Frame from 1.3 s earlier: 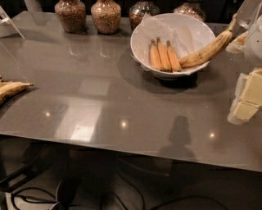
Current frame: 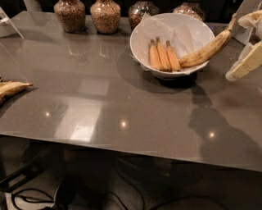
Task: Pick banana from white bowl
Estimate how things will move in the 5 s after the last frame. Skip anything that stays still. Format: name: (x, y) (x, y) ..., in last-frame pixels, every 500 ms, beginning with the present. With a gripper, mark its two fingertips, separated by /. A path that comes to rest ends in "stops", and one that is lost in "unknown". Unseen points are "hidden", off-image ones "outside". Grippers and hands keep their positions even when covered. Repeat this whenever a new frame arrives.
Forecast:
large spotted banana: (209, 50) (209, 50) (209, 50) (208, 50) (208, 50) (208, 50) (208, 50) (208, 49) (203, 52) (203, 52) (205, 49)
robot gripper with cream fingers: (229, 78)/(240, 21) (226, 77)/(237, 24) (222, 77)/(233, 27) (218, 77)/(231, 32) (214, 79)/(231, 39) (211, 70)/(227, 36) (208, 62)/(223, 33) (201, 56)/(215, 32) (194, 50)/(201, 37) (194, 46)/(199, 37) (199, 37)/(202, 30)

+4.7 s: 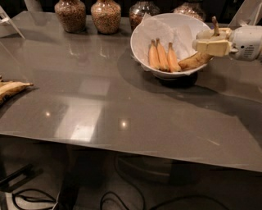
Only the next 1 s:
large spotted banana: (202, 52) (208, 47) (217, 42)
robot gripper with cream fingers: (194, 45)/(198, 36) (202, 35)/(206, 27) (212, 26)/(216, 18)

